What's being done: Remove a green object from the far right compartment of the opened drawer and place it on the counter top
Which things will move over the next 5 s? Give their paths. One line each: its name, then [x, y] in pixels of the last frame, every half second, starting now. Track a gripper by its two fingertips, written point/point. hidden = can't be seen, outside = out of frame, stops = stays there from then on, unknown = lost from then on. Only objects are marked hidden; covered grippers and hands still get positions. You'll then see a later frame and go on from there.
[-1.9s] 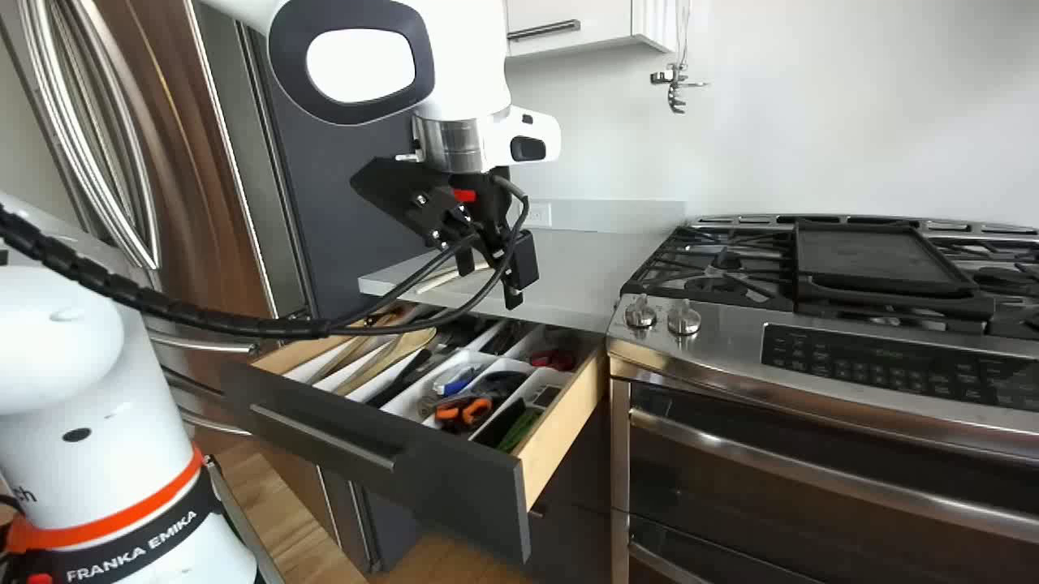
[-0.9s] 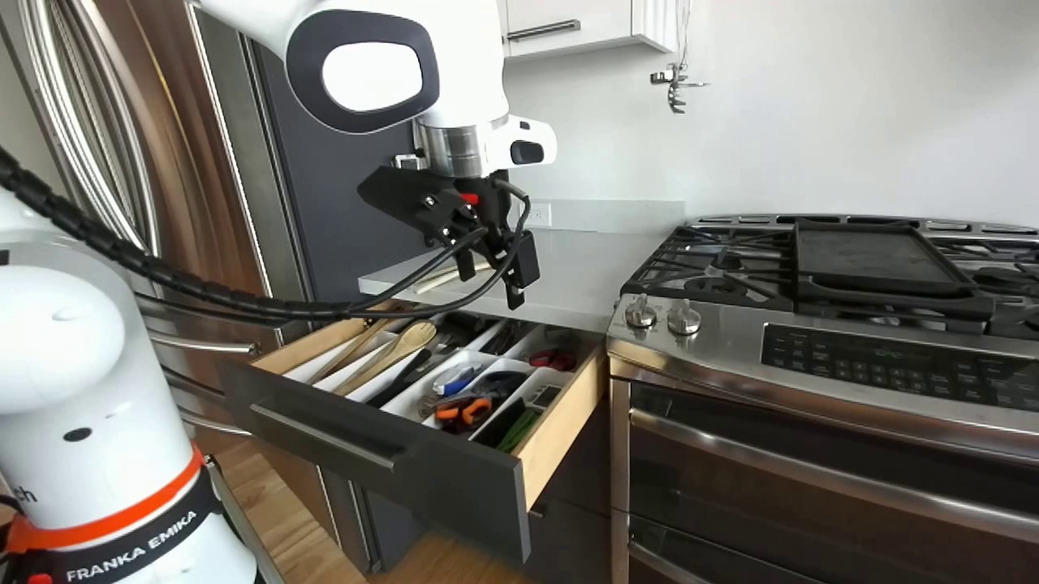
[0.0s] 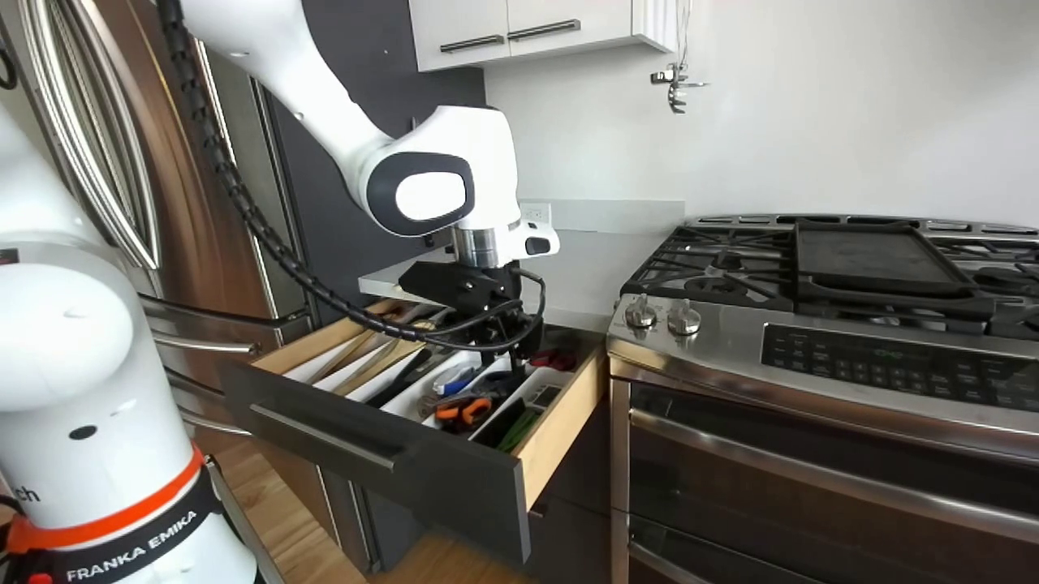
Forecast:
gripper: [520, 376]/[490, 364] [509, 406]/[499, 401] [507, 420]/[491, 411] [514, 420]/[502, 413] [524, 421]/[513, 415] [522, 423]/[515, 419] [526, 421]/[519, 418] stops

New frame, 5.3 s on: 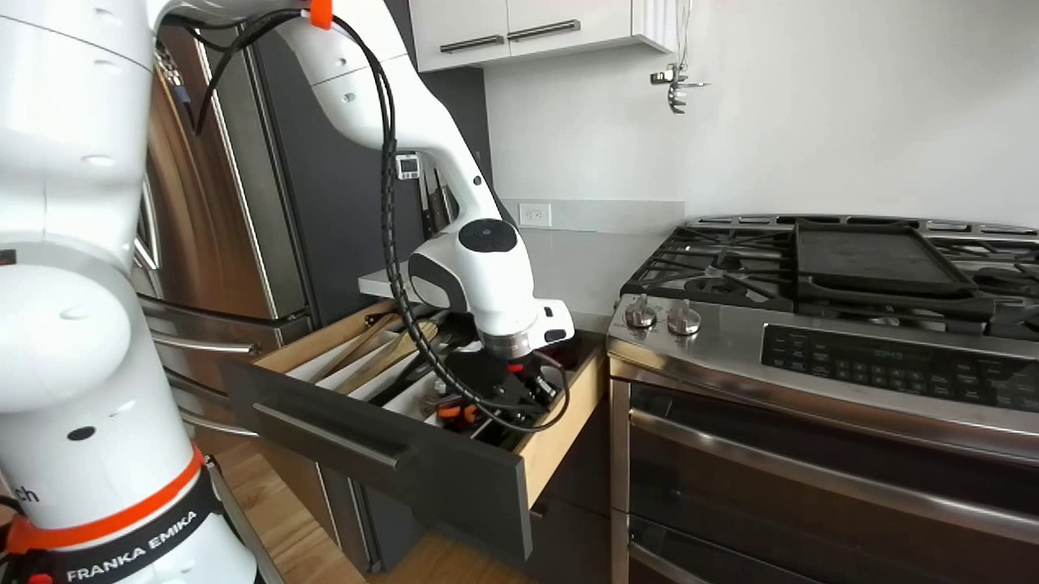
small green clip: [513, 428] [514, 385] [509, 318] [513, 269] [528, 268] [539, 270] [544, 275] [549, 279] stops
gripper: [530, 414]/[528, 413] [532, 383]/[530, 382] [526, 301]/[523, 300] [524, 260]/[522, 259] [541, 254]/[539, 253] [552, 264]/[550, 262] [547, 268]/[545, 266] [563, 271]/[548, 260] [569, 277]/[542, 261] [549, 276]/[517, 263] [551, 282]/[510, 274]

